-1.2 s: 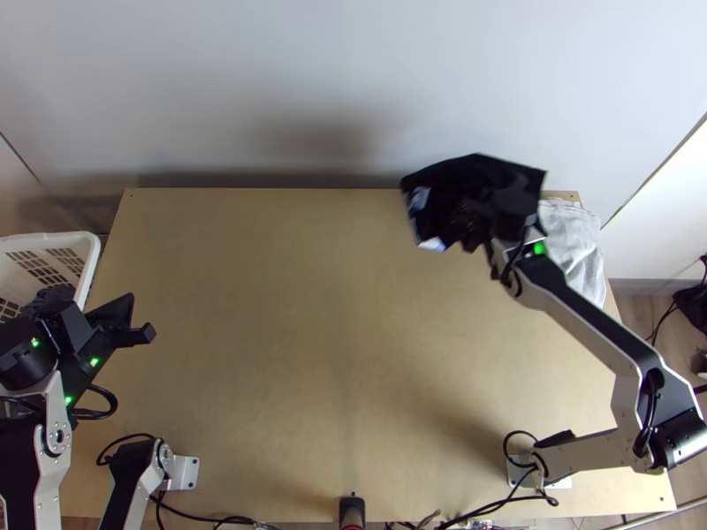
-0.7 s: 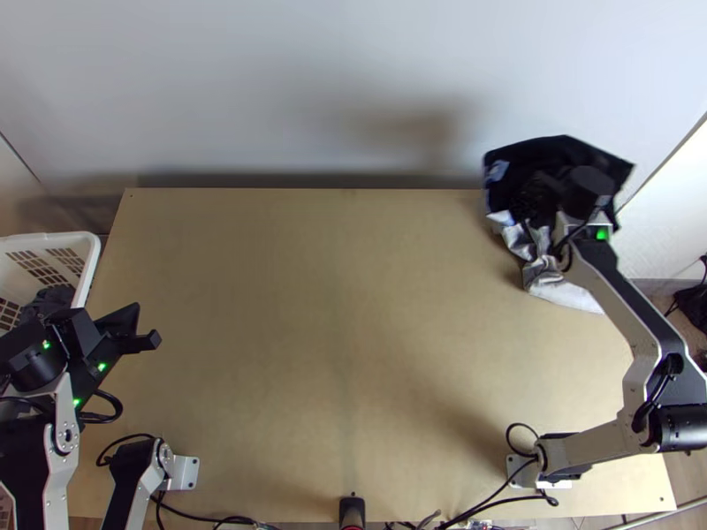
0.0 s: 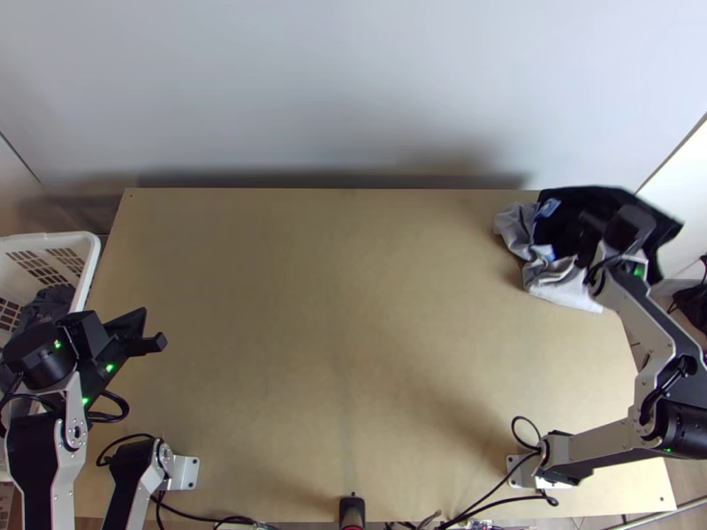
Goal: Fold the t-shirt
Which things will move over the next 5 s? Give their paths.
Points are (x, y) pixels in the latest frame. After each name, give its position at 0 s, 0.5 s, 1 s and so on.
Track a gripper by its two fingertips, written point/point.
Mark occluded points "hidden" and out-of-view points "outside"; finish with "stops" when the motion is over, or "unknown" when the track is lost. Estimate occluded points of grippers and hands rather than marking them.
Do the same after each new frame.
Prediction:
black t-shirt: (604, 231) (577, 248) (573, 253) stops
robot's left gripper: (147, 311)/(147, 311) (149, 316)/(149, 316) (146, 320)/(146, 320) (143, 320)/(143, 320) (142, 317)/(142, 317) (156, 322)/(156, 322) (172, 322)/(172, 322) (169, 320)/(169, 320) (159, 322)/(177, 324) (174, 341)/(207, 345) (178, 352)/(210, 352)
robot's right gripper: (608, 216)/(612, 212) (568, 266)/(572, 263) (549, 265)/(579, 244) (513, 281)/(548, 257) (469, 297)/(508, 277) (482, 287)/(524, 288) (518, 298)/(556, 308) (537, 305)/(578, 308) (518, 328)/(560, 321) (502, 338)/(541, 331) (498, 341)/(534, 336)

